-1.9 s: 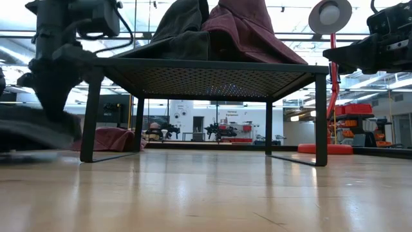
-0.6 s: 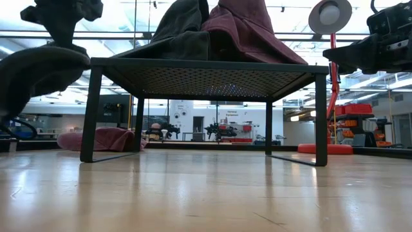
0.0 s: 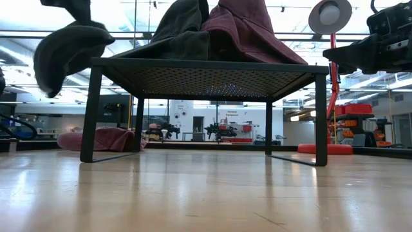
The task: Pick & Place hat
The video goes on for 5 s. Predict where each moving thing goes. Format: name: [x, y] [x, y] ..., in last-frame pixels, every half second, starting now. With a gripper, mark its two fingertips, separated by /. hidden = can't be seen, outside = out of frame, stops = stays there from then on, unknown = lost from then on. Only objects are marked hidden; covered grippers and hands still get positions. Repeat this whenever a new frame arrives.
black baseball cap: [71, 55] [98, 34] [115, 26] [127, 22] [135, 22] [144, 23] [152, 24] [154, 27] stops
robot's left gripper: [87, 29]/[87, 29] [112, 9]/[112, 9] outside outside outside outside outside outside outside outside outside

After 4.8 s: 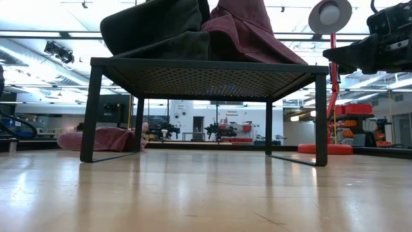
robot's left gripper: outside [139, 1]/outside [136, 21]/[138, 16] [126, 50]/[133, 48] [119, 79]/[126, 77] [113, 101]/[120, 102] [117, 118]/[120, 118] [117, 130]/[119, 132] [118, 136]/[119, 137] [119, 136]/[119, 137] [122, 130]/[121, 131]

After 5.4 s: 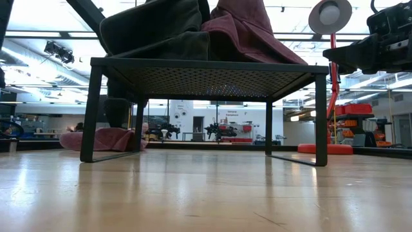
maroon baseball cap: [104, 140] [104, 140] [105, 140] [107, 136] [114, 126] [119, 102] [132, 70] [142, 37] [151, 19] [135, 5] hidden
robot's left gripper: [120, 133]/[118, 134] [117, 141]/[116, 142] [119, 141]/[119, 141] [119, 130]/[119, 130] [124, 107]/[124, 107] [125, 83]/[125, 83] [137, 54]/[137, 54] [139, 21]/[139, 21] outside outside outside

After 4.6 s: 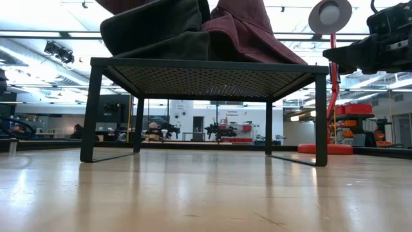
maroon baseball cap: [132, 2] hidden hidden hidden hidden hidden hidden [41, 90] [41, 130] [44, 145] [44, 145]

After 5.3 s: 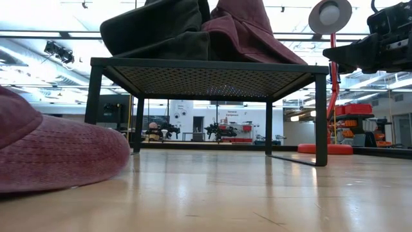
maroon baseball cap: [44, 145] [44, 145] [44, 145] [44, 145] [44, 145] [43, 146] [40, 147] [38, 148] [36, 150] [40, 136] [35, 117]

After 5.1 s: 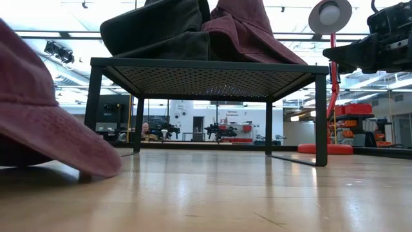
maroon baseball cap: [33, 113] [24, 100] hidden hidden hidden hidden hidden hidden hidden [264, 5] [263, 14]

